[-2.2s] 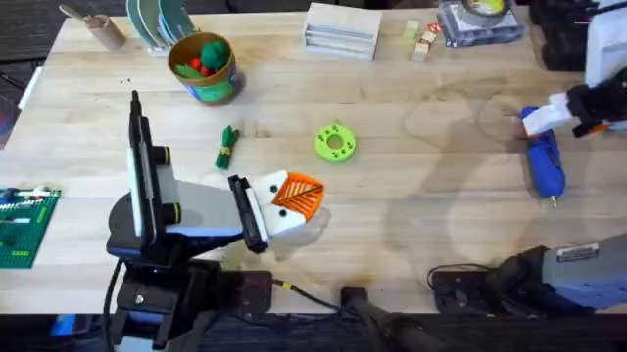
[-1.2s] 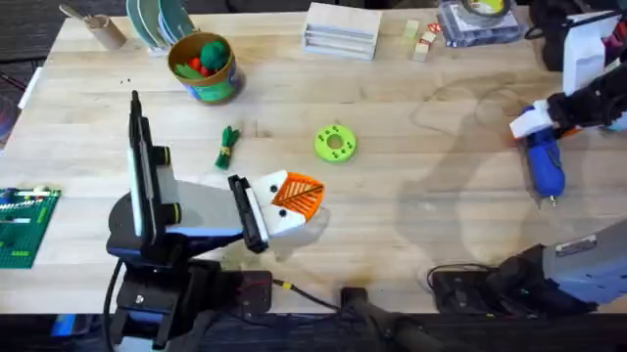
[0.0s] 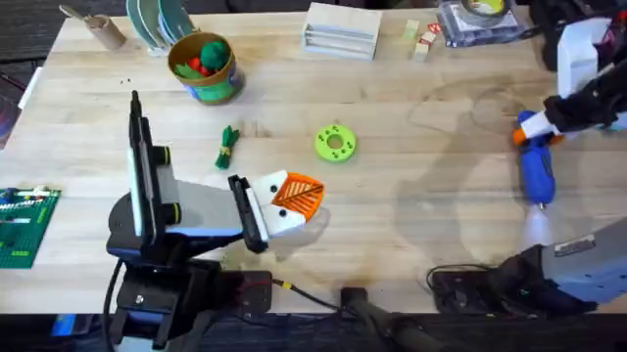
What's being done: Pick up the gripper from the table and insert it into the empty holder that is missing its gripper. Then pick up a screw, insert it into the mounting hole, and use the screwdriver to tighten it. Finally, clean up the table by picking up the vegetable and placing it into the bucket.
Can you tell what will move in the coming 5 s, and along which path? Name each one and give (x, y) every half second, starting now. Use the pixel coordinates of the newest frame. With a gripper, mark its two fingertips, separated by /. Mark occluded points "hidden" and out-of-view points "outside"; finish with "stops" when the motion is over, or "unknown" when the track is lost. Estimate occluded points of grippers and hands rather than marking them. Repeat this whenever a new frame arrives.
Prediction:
blue electric screwdriver: (535, 158) (563, 55) (532, 41) (501, 27) (397, 44) (314, 62) (281, 68) (262, 74) (260, 71) (260, 64) (312, 38)
left gripper: (323, 185)/(324, 188) (323, 186)/(324, 189) (323, 186)/(324, 189) (323, 186)/(324, 189) (323, 185)/(324, 188) (320, 178)/(321, 181) (316, 169)/(317, 172) stops
right gripper: (514, 139)/(551, 141) (541, 37)/(582, 39) outside outside (322, 24)/(345, 8) (296, 39)/(320, 20) (255, 60)/(281, 38) (235, 65)/(262, 42) (234, 65)/(259, 42) (233, 50)/(259, 27) (289, 21)/(319, 7)

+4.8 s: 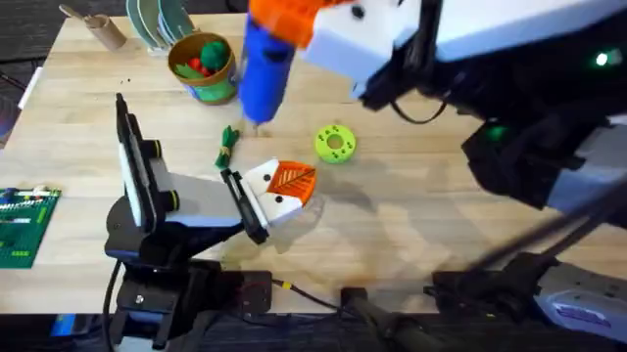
blue electric screwdriver: (273, 34) (355, 48) (383, 81) (393, 93) stops
left gripper: (315, 168)/(316, 171) (315, 168)/(316, 171) (315, 168)/(316, 171) (315, 168)/(316, 171) (309, 159)/(322, 181) (297, 148)/(324, 182) (285, 140)/(320, 173) (243, 125)/(292, 146) (197, 103)/(259, 108) (199, 112)/(255, 112) (206, 134)/(257, 136)
right gripper: (250, 8)/(277, 0) (335, 43)/(363, 22) (369, 89)/(377, 63) (377, 120)/(379, 72) (368, 103)/(397, 40) (356, 83)/(403, 31) (341, 78)/(391, 46) (332, 74)/(384, 56) stops

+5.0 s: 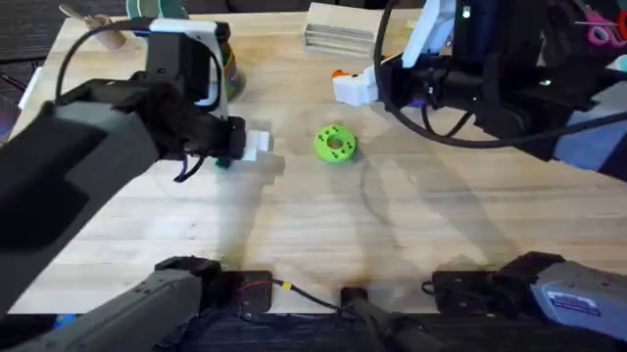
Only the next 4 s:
green toy vegetable bundle: (226, 148) (226, 148) (223, 135) (216, 102) hidden (196, 53) (193, 61) stops
left gripper: (206, 134)/(257, 136) (214, 140)/(243, 142) (216, 131)/(231, 132) (208, 98)/(222, 99) (179, 34)/(193, 36) (189, 49)/(203, 50) (176, 55)/(219, 55) (157, 20)/(211, 16) (96, 23)/(156, 22)
right gripper: (332, 74)/(384, 56) (332, 74)/(384, 56) (333, 76)/(384, 57) (334, 79)/(385, 62) (334, 80)/(385, 63) (334, 80)/(385, 63) (334, 80)/(385, 63) (334, 80)/(385, 63) (341, 61)/(390, 46)

